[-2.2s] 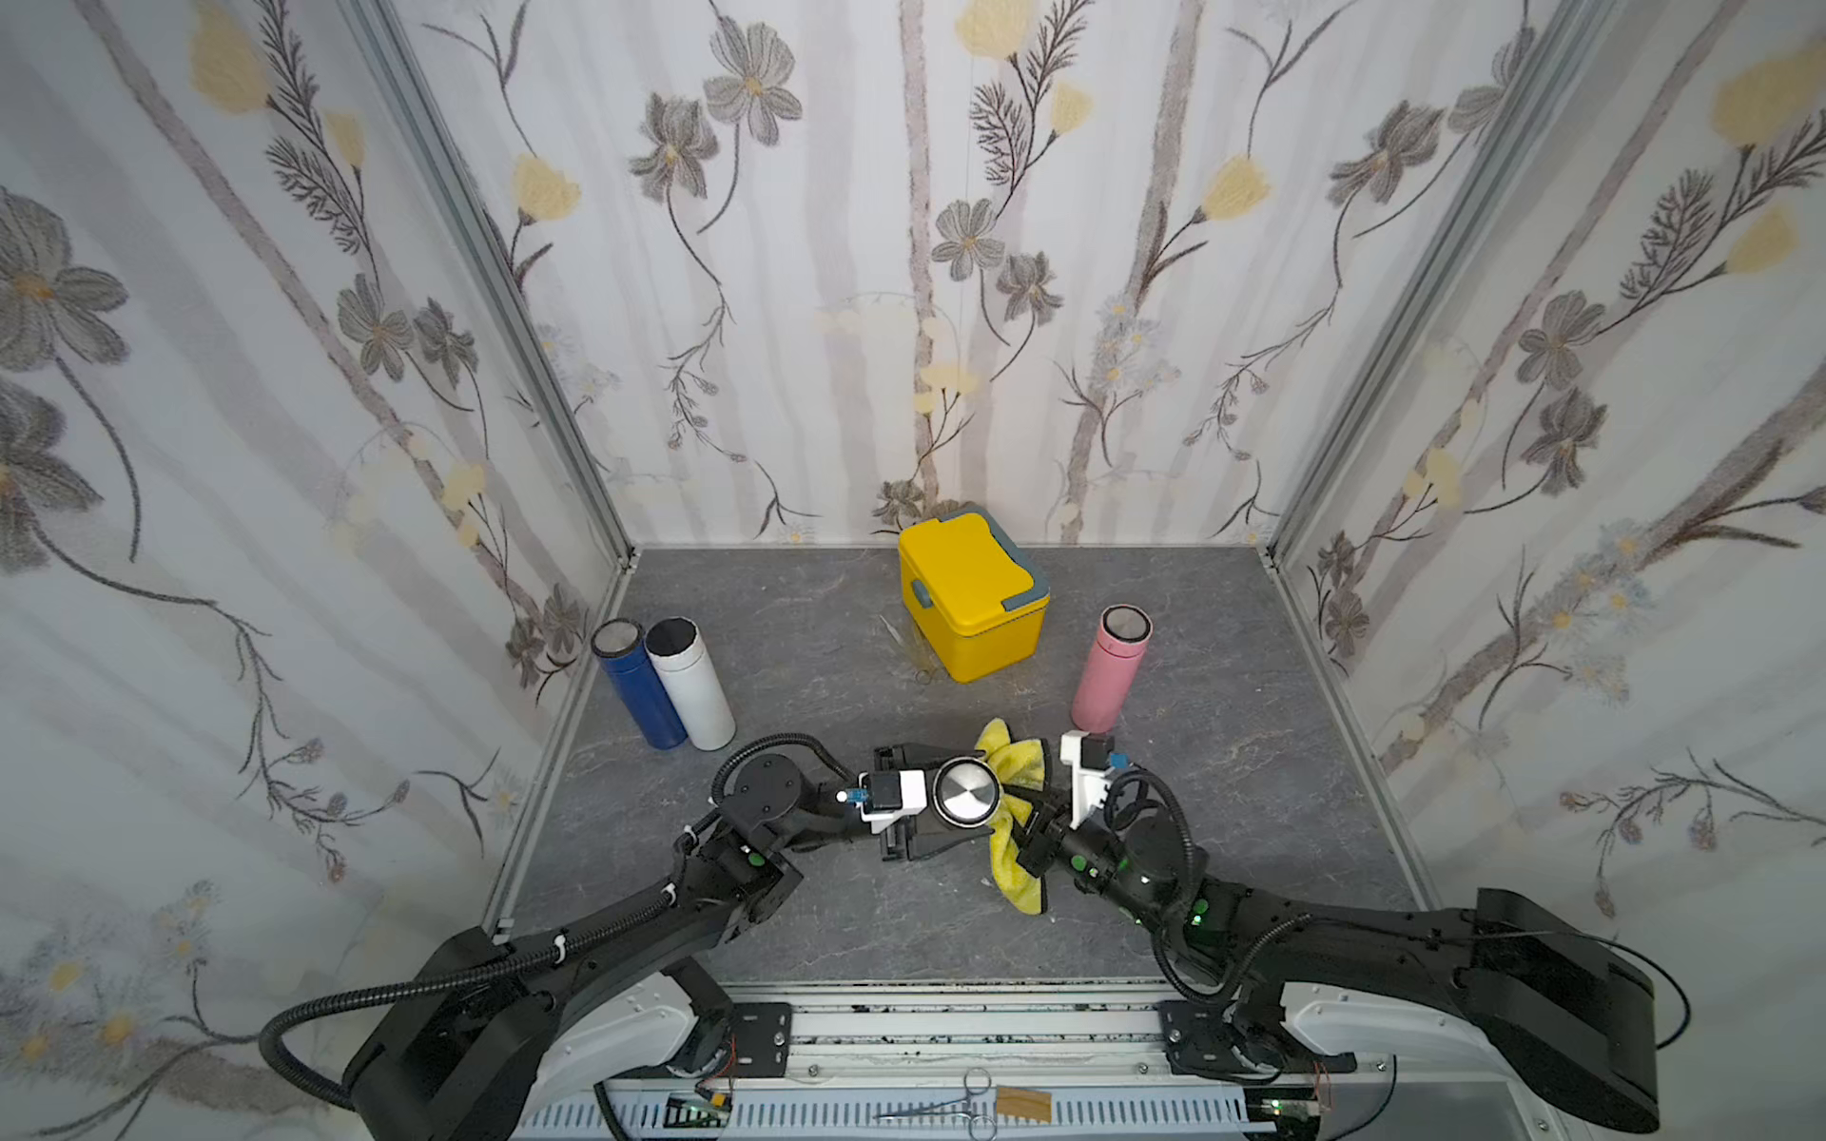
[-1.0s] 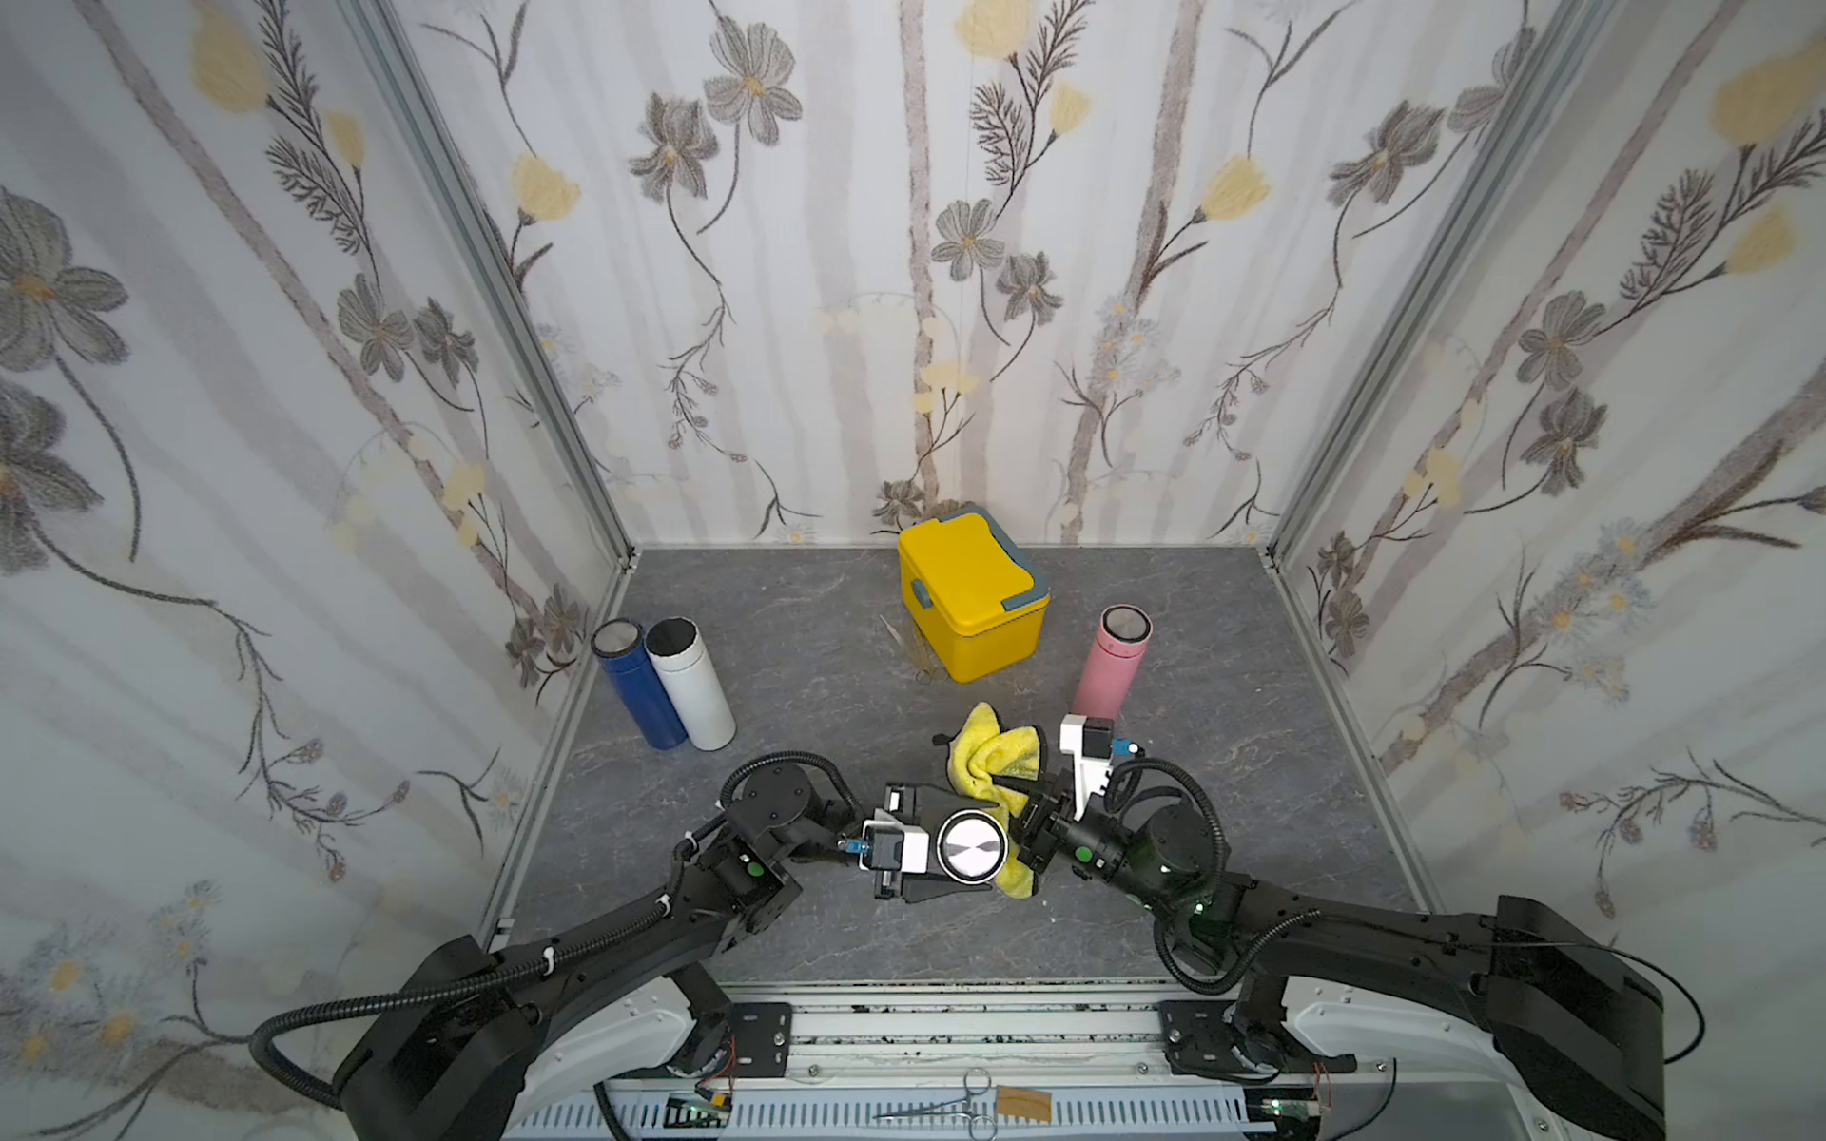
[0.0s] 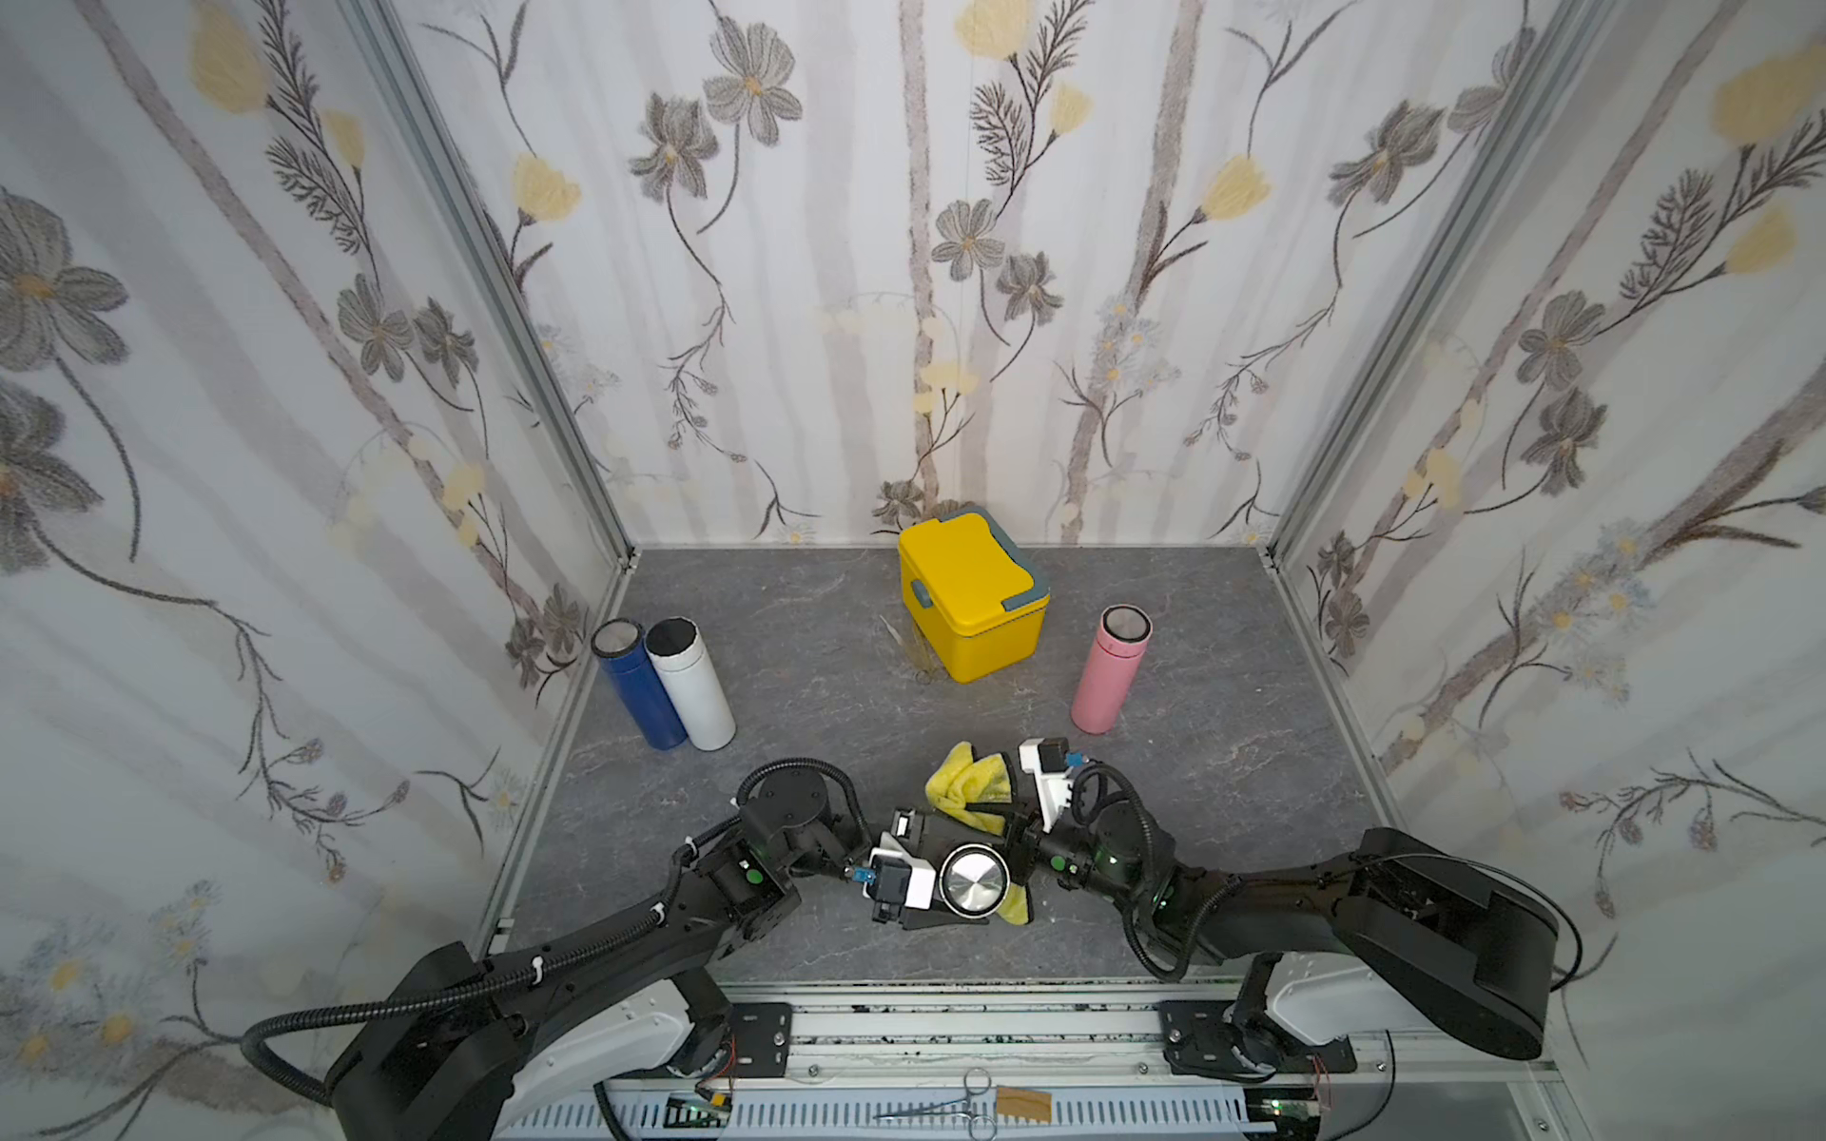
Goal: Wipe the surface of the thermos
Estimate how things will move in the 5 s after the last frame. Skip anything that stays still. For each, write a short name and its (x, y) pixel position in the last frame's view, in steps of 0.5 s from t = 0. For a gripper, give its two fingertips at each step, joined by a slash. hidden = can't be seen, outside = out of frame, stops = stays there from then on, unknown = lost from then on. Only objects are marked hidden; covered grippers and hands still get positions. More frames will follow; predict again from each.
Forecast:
gold thermos: (970, 864) (970, 873) (972, 818) (966, 738) (947, 688) (932, 675) stops
yellow cloth: (981, 816) (970, 813) (1011, 825) (1021, 794) (988, 797) (971, 794) (972, 809) (961, 800) (963, 803) (944, 795) (929, 785)
robot's left gripper: (999, 849)/(987, 914) (999, 856)/(987, 919) (991, 815)/(993, 880) (965, 641)/(1002, 674) (927, 627)/(972, 632) (890, 637)/(934, 625) (888, 646)/(932, 626) (870, 654)/(909, 623) (863, 668)/(898, 632) (860, 675)/(891, 635) (854, 679)/(883, 636)
robot's right gripper: (959, 809)/(960, 807) (952, 803)/(954, 801) (990, 780)/(991, 777) (996, 779)/(998, 776) (972, 805)/(975, 803) (954, 769)/(957, 766) (933, 747)/(937, 744) (954, 775)/(958, 773) (931, 753)/(936, 751) (906, 730)/(911, 729) (952, 746)/(958, 745)

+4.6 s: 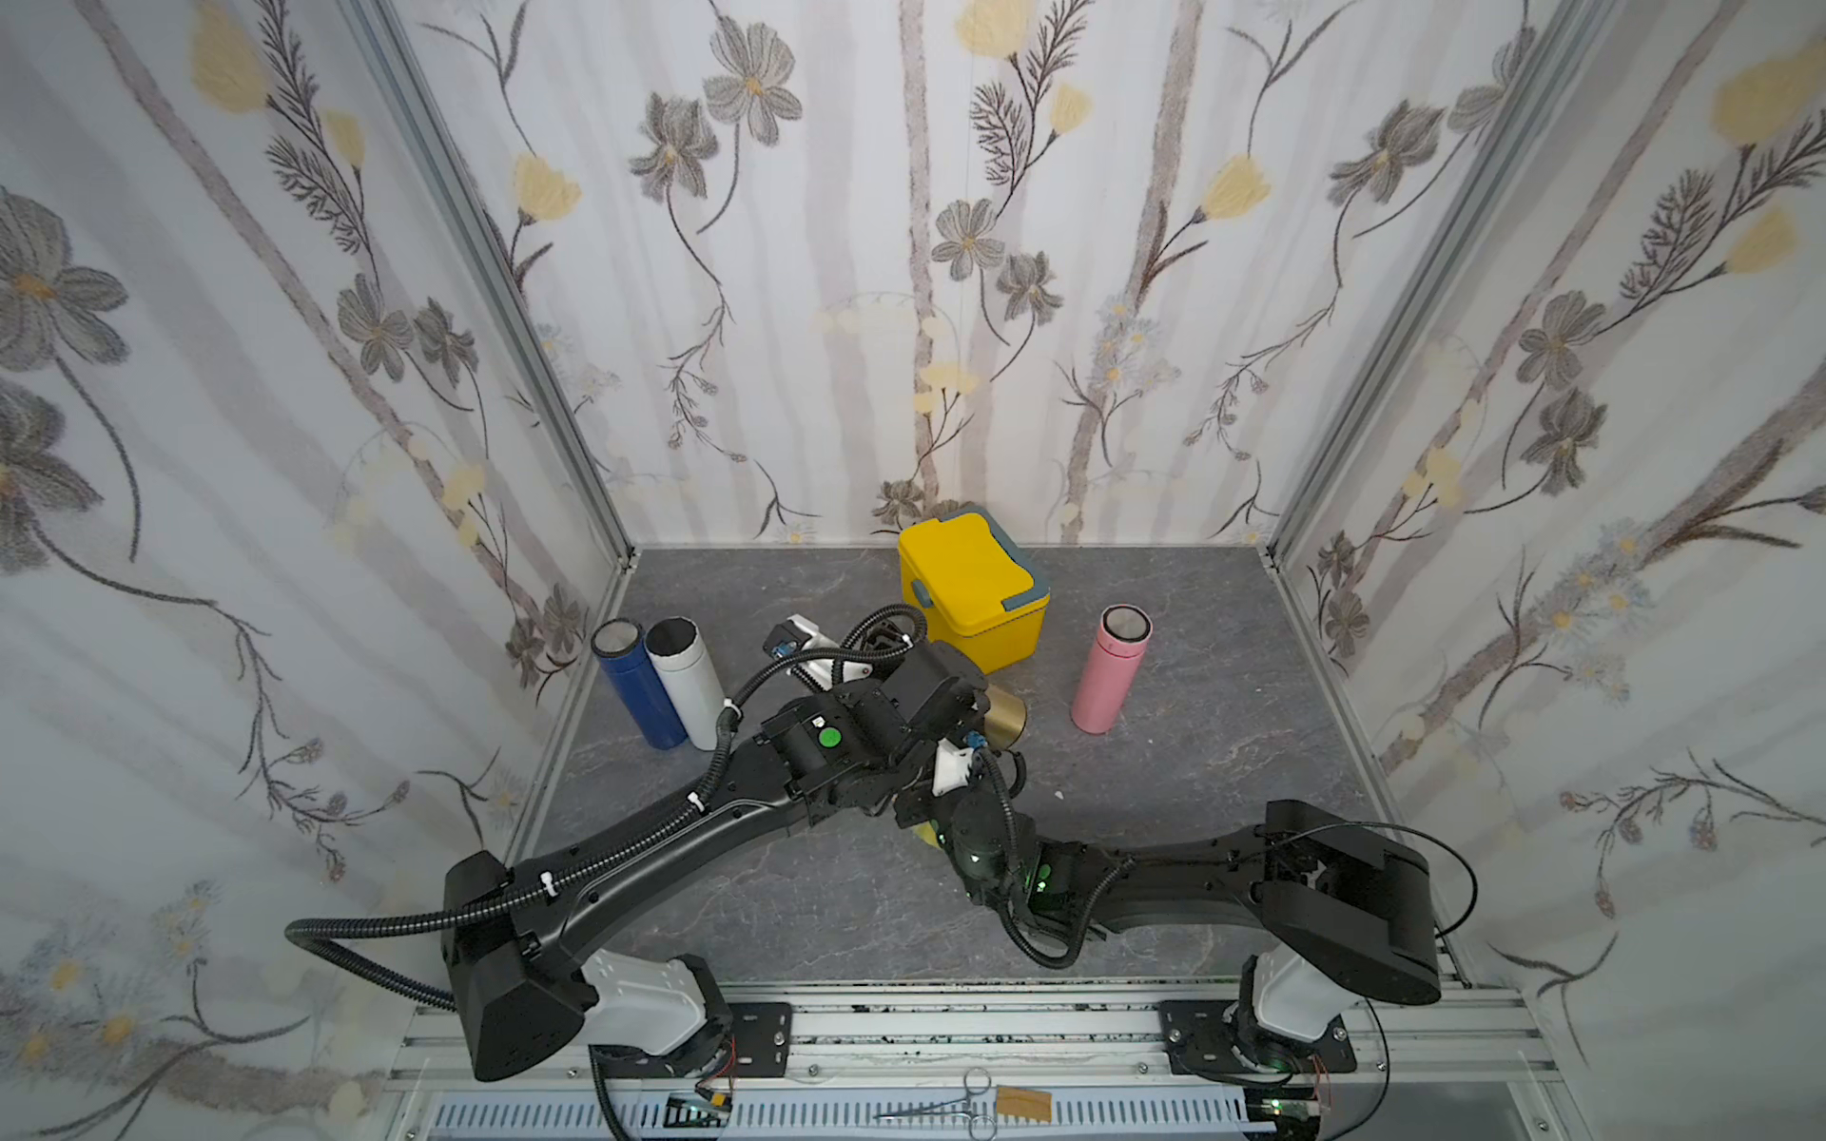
gold thermos: (930, 687) (930, 683) (927, 682) (924, 683) (924, 687) (923, 689) (940, 701) (956, 722) (963, 741) (964, 757) (964, 774)
yellow cloth: (939, 793) (927, 783) hidden hidden hidden (973, 786) (971, 794) (988, 809) (1012, 818) (1026, 792) (1027, 764)
robot's left gripper: (861, 674)/(892, 633) (852, 676)/(880, 634) (848, 687)/(875, 643) (848, 690)/(875, 645) (852, 676)/(879, 632) (860, 660)/(904, 638) (913, 650)/(962, 654) (937, 663)/(984, 685) (954, 677)/(994, 713) (962, 692)/(996, 737) (974, 713)/(1001, 765)
robot's right gripper: (906, 726)/(911, 725) (927, 729)/(932, 728) (942, 740)/(947, 739) (904, 729)/(909, 729) (918, 719)/(924, 719) (986, 756)/(991, 756) (979, 792)/(984, 791) (985, 781)/(989, 780) (1010, 756)/(1014, 755) (1015, 741)/(1018, 741) (1006, 770)/(1009, 770)

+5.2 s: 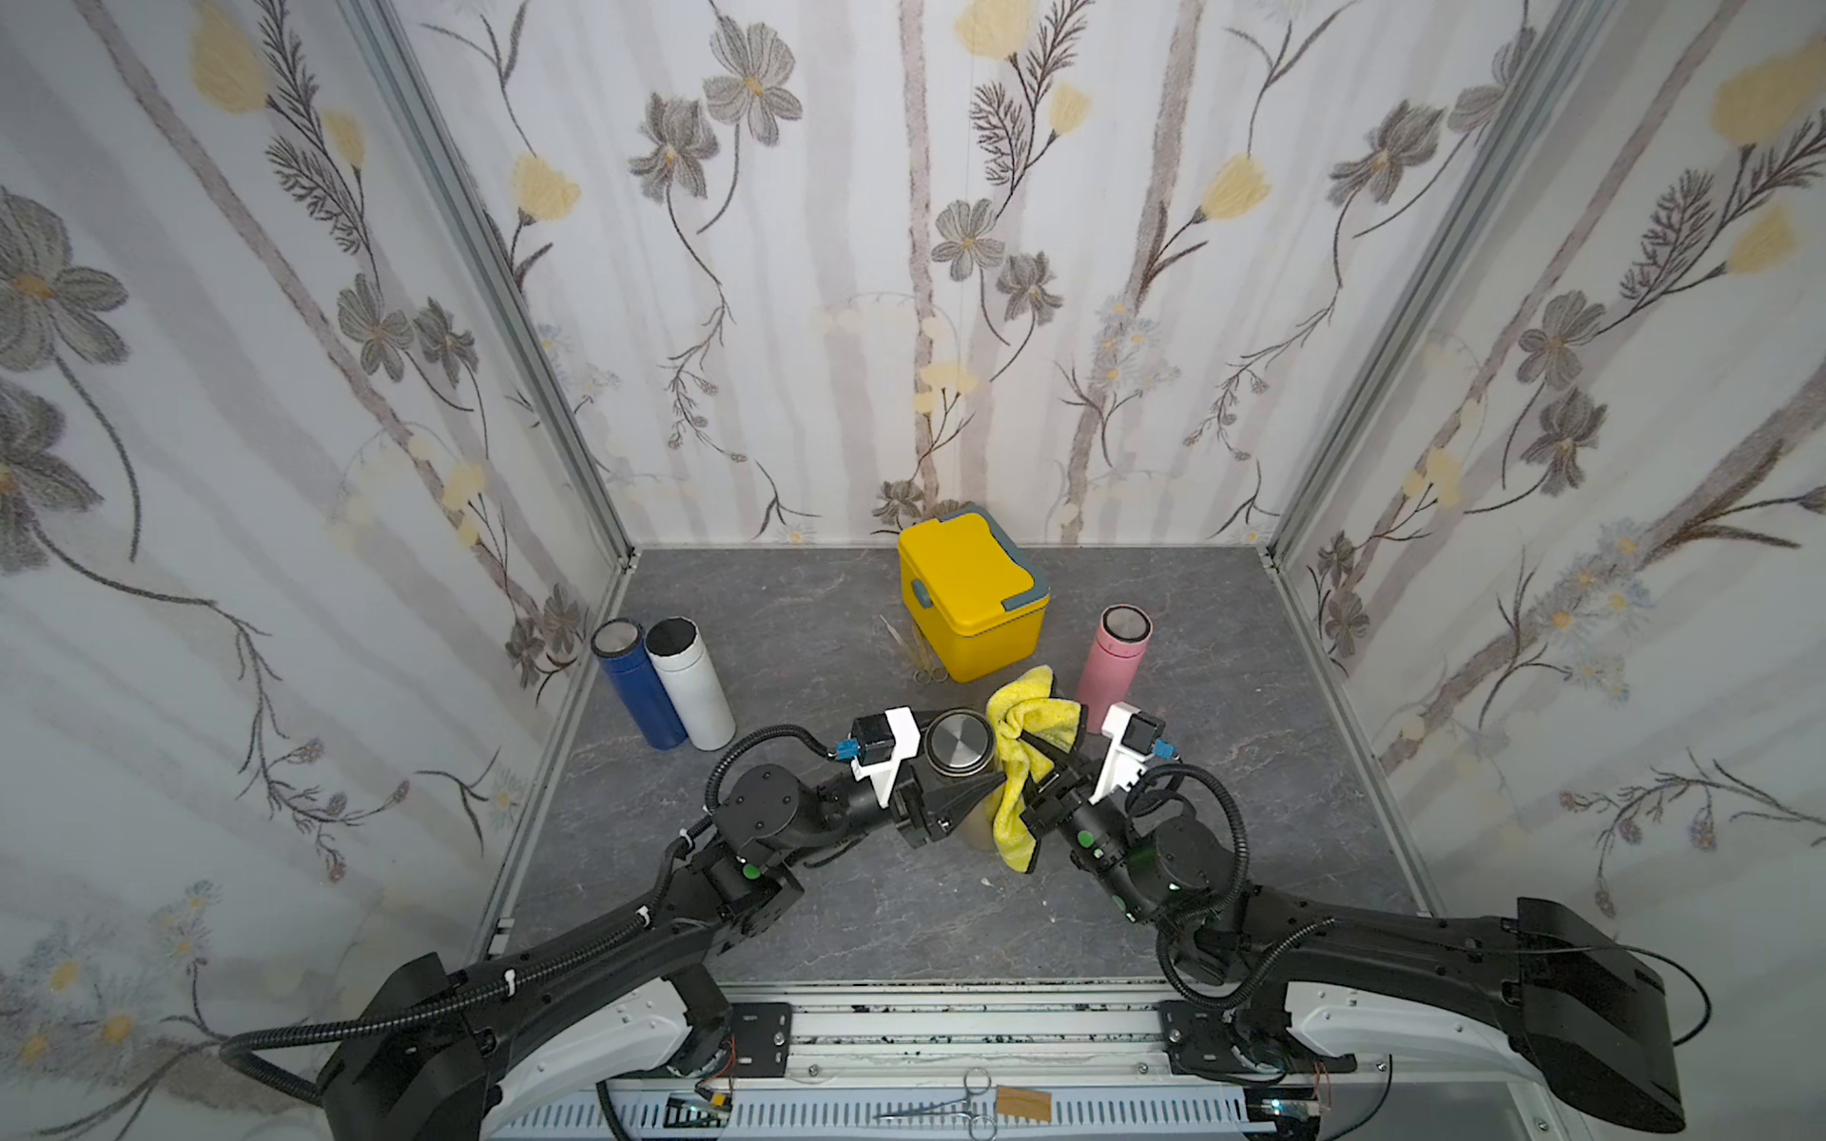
gold thermos: (964, 782) (967, 796) (970, 802) (962, 779) (959, 784) (955, 783) (951, 782) (943, 761) (910, 727) (890, 718) (889, 728)
yellow cloth: (1027, 759) (1016, 787) (1013, 824) (1061, 773) (1001, 793) (1000, 787) (999, 781) (1007, 786) (997, 819) (973, 844) (962, 849)
robot's left gripper: (976, 717)/(1001, 771) (985, 732)/(1005, 790) (990, 738)/(1008, 796) (970, 725)/(997, 779) (966, 743)/(990, 795) (963, 748)/(988, 799) (952, 742)/(981, 791) (965, 722)/(996, 772) (860, 649)/(907, 671) (836, 651)/(873, 652) (843, 645)/(878, 646)
robot's right gripper: (1010, 730)/(1013, 729) (994, 758)/(997, 757) (985, 790)/(989, 789) (1048, 746)/(1051, 745) (987, 770)/(991, 767) (968, 751)/(972, 749) (973, 745)/(977, 743) (989, 745)/(994, 744) (996, 785)/(1000, 783) (954, 803)/(957, 801) (954, 795)/(957, 792)

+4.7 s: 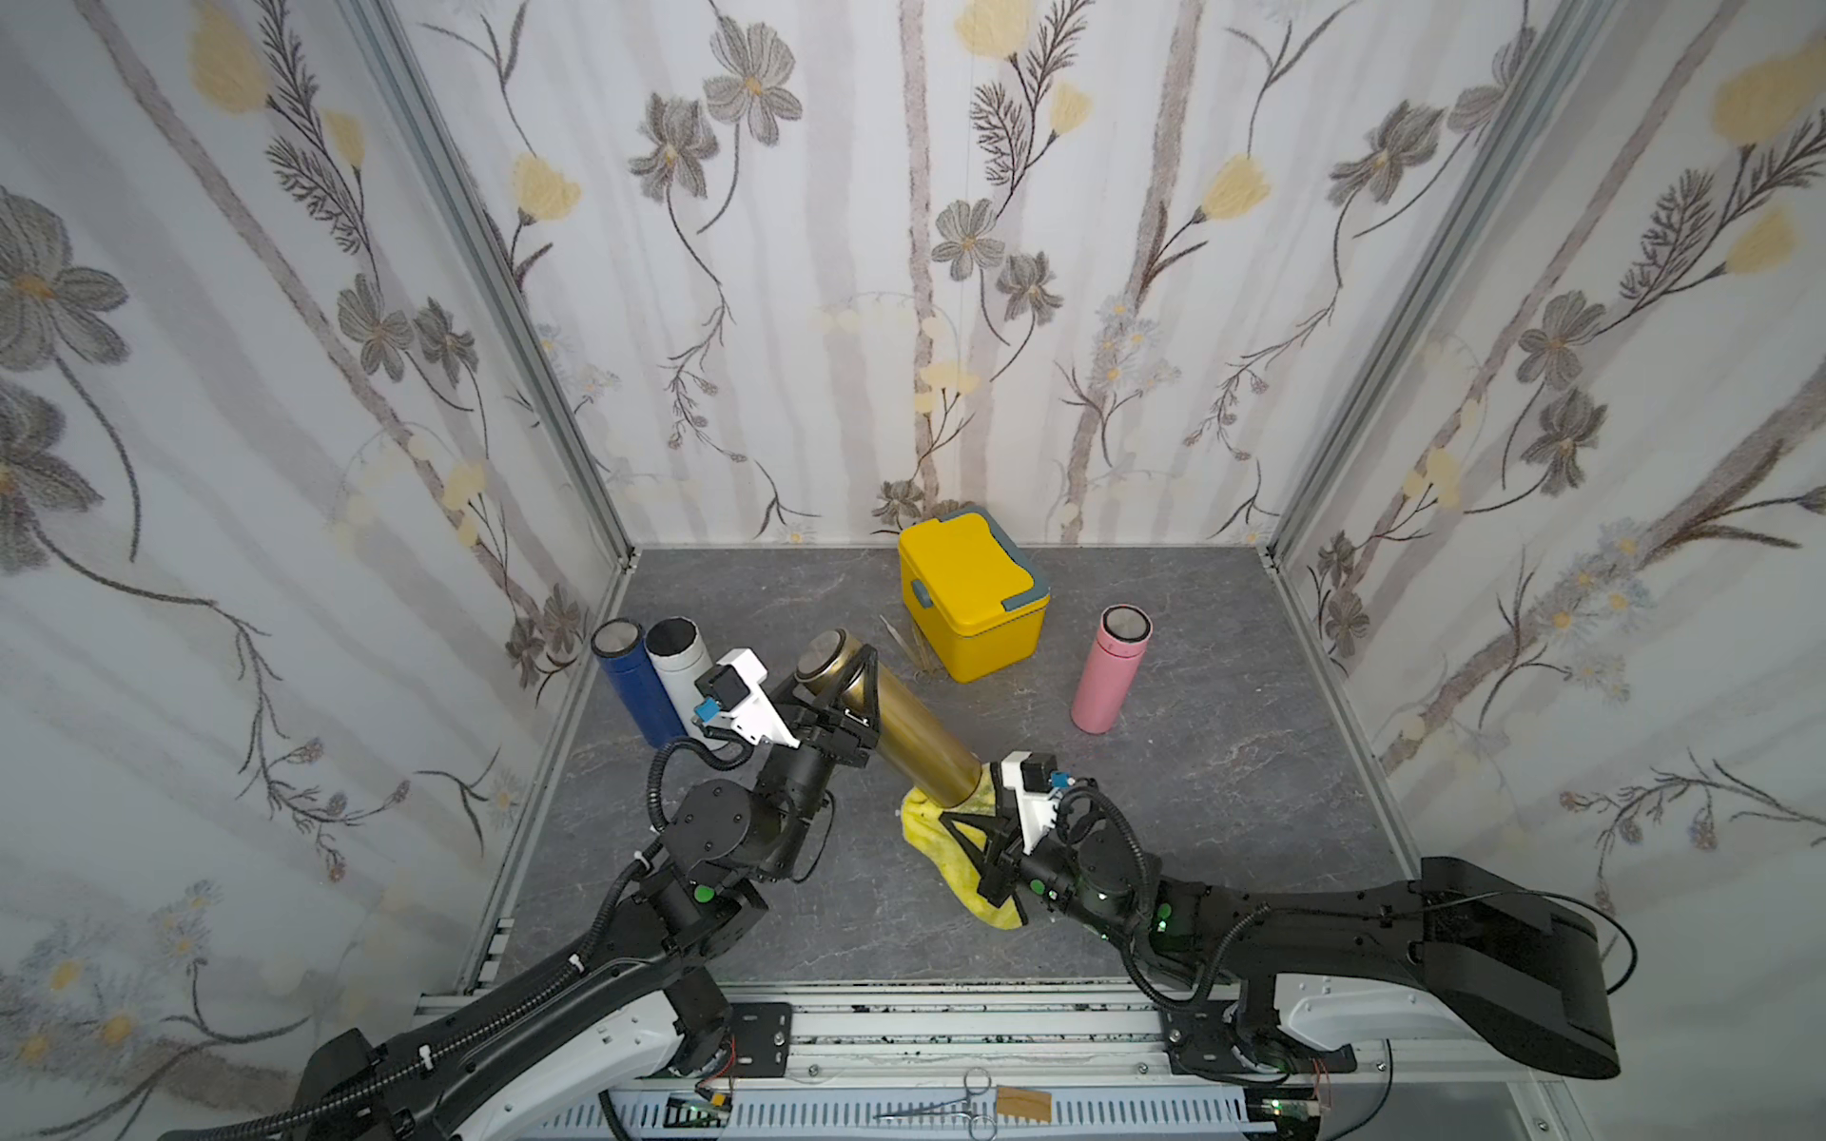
gold thermos: (890, 722) (888, 732) (886, 743) (885, 753) (877, 755) (871, 763) (861, 767) (860, 766) (867, 759) (864, 747) (867, 739)
robot's left gripper: (835, 651)/(871, 651) (852, 644)/(888, 650) (845, 653)/(882, 665) (834, 683)/(869, 711) (824, 686)/(857, 717) (825, 688)/(858, 719) (814, 689)/(848, 719) (807, 691)/(842, 722) (822, 686)/(855, 718) (810, 680)/(843, 707) (817, 665)/(855, 684)
robot's right gripper: (942, 815)/(944, 812) (937, 807)/(940, 804) (943, 815)/(946, 812) (928, 830)/(931, 826) (930, 816)/(933, 813) (941, 817)/(943, 815) (908, 848)/(909, 845) (909, 854)/(910, 851) (921, 837)/(923, 834) stops

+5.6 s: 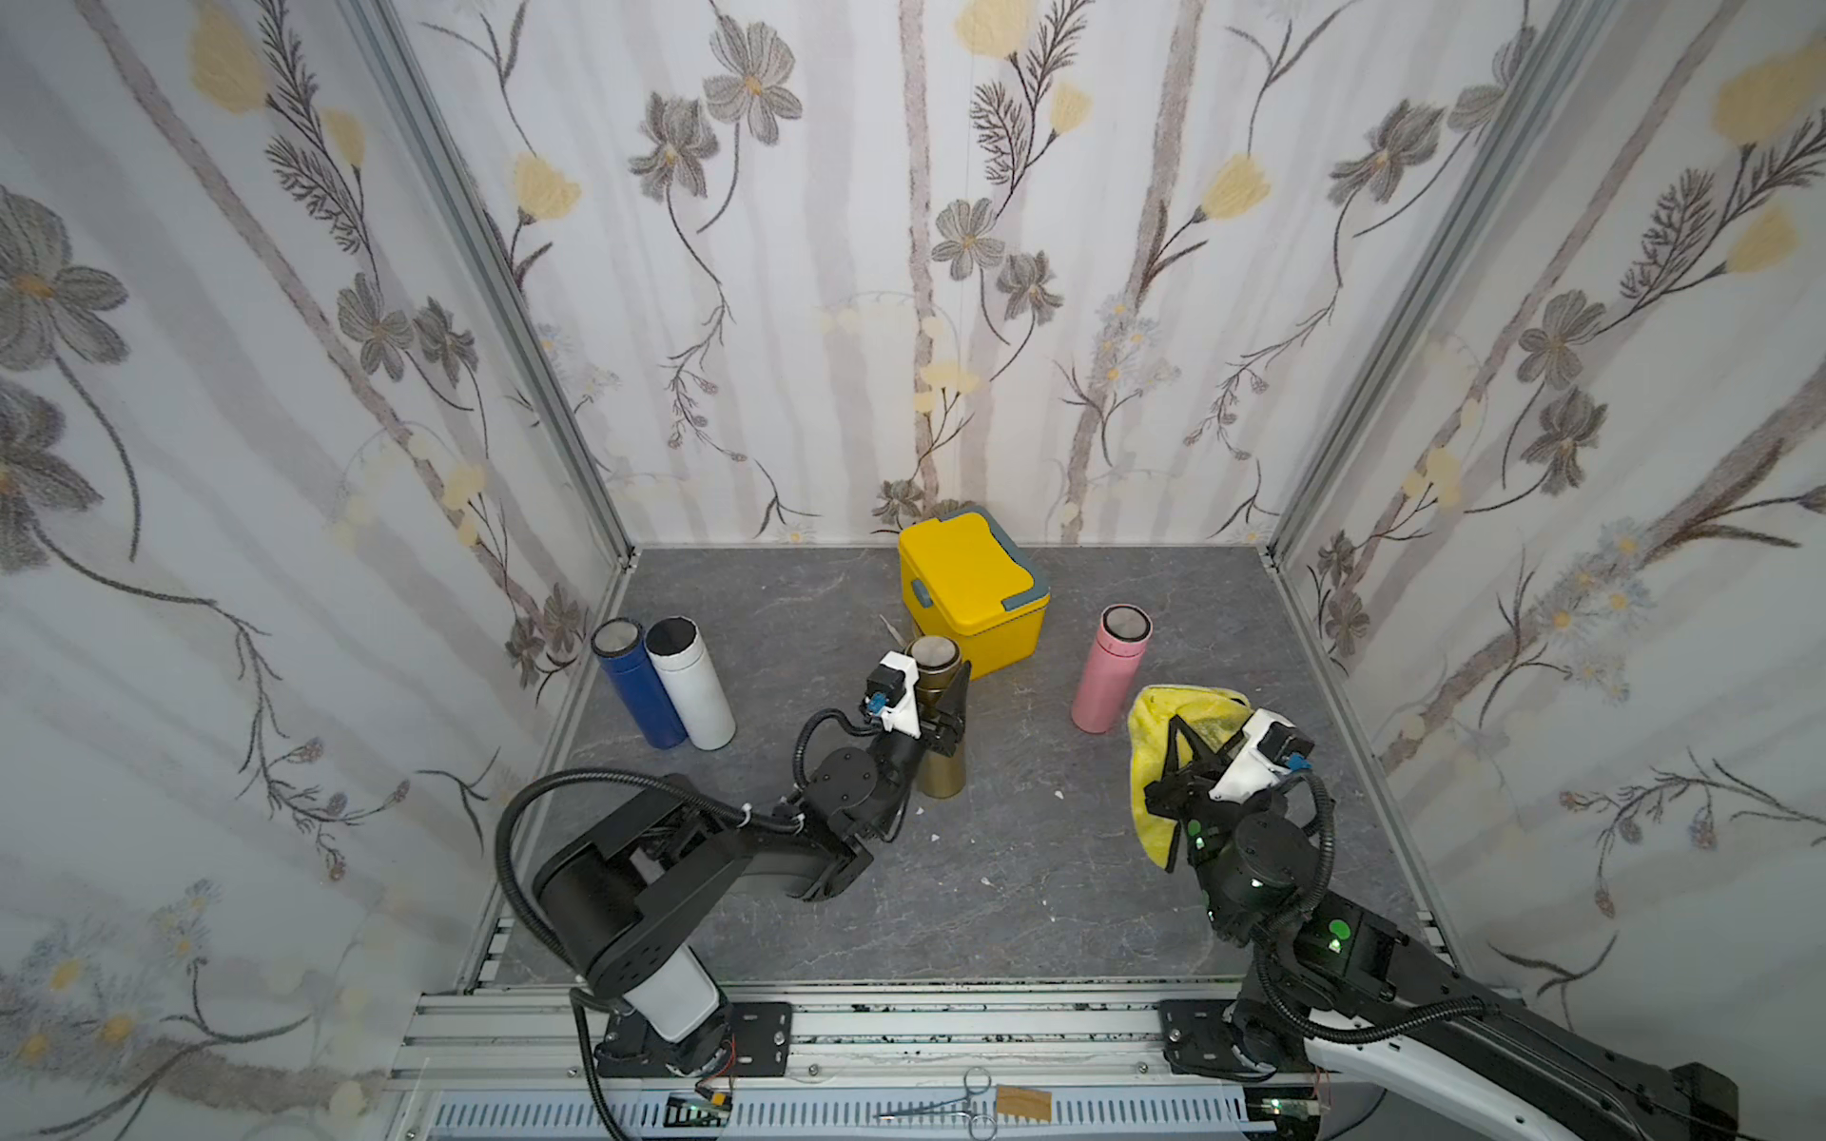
gold thermos: (939, 719) (990, 687) stops
yellow cloth: (1178, 762) (1241, 782) (1241, 784) (1238, 784) (1236, 783) stops
robot's left gripper: (919, 648)/(964, 663) (979, 619)/(1022, 634) (978, 607)/(1021, 622) (952, 605)/(1023, 628) (886, 588)/(970, 605) (752, 667)/(818, 616) (776, 671)/(850, 638) (709, 655)/(771, 612) (700, 673)/(754, 629) (658, 688)/(710, 638) (656, 670)/(707, 623)
robot's right gripper: (1175, 720)/(1179, 721) (1262, 739)/(1267, 742) (1261, 740)/(1266, 743) (1257, 739)/(1262, 742) (1251, 739)/(1256, 741) (1240, 733)/(1245, 736) stops

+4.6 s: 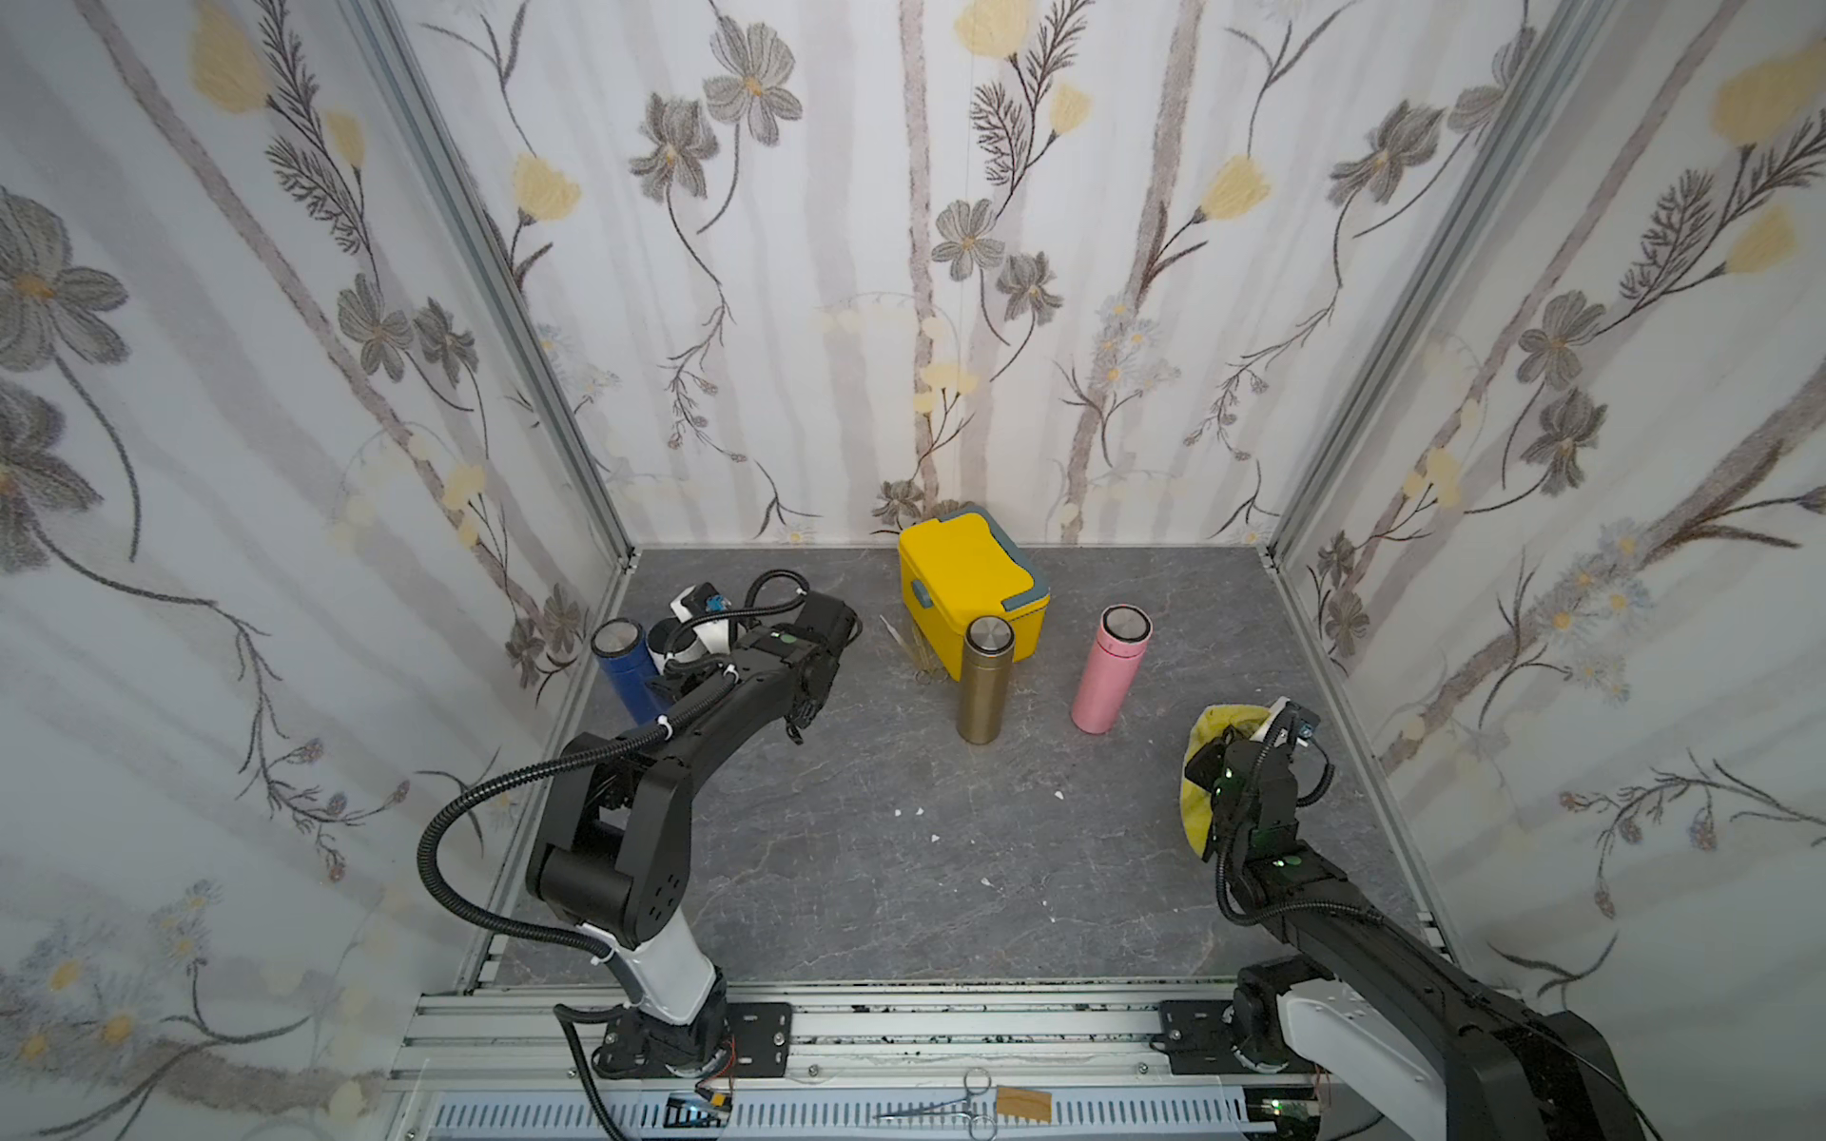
yellow cloth: (1224, 776) (1224, 776) (1224, 776) (1224, 776) (1223, 776) (1221, 776) (1221, 776) (1112, 767) (976, 756) (922, 799) (933, 841)
white thermos: (690, 685) (692, 683) (698, 682) (727, 683) (759, 682) (766, 677) (770, 671) (820, 677) (882, 685) (879, 705) (887, 719)
robot's left gripper: (655, 684)/(706, 633) (657, 668)/(707, 622) (666, 660)/(699, 630) (705, 658)/(740, 635) (722, 669)/(769, 643) (703, 660)/(765, 627) (715, 647)/(754, 627) (790, 604)/(837, 593) (852, 628)/(892, 629) (852, 649)/(890, 663) (860, 656)/(894, 687)
robot's right gripper: (1231, 729)/(1235, 732) (1230, 729)/(1234, 732) (1230, 729)/(1234, 732) (1229, 729)/(1233, 732) (1228, 729)/(1233, 732) (1226, 728)/(1231, 731) (1225, 727)/(1230, 730) (1183, 665)/(1187, 666) (958, 724)/(962, 722) (904, 773)/(908, 771) (912, 803)/(917, 800)

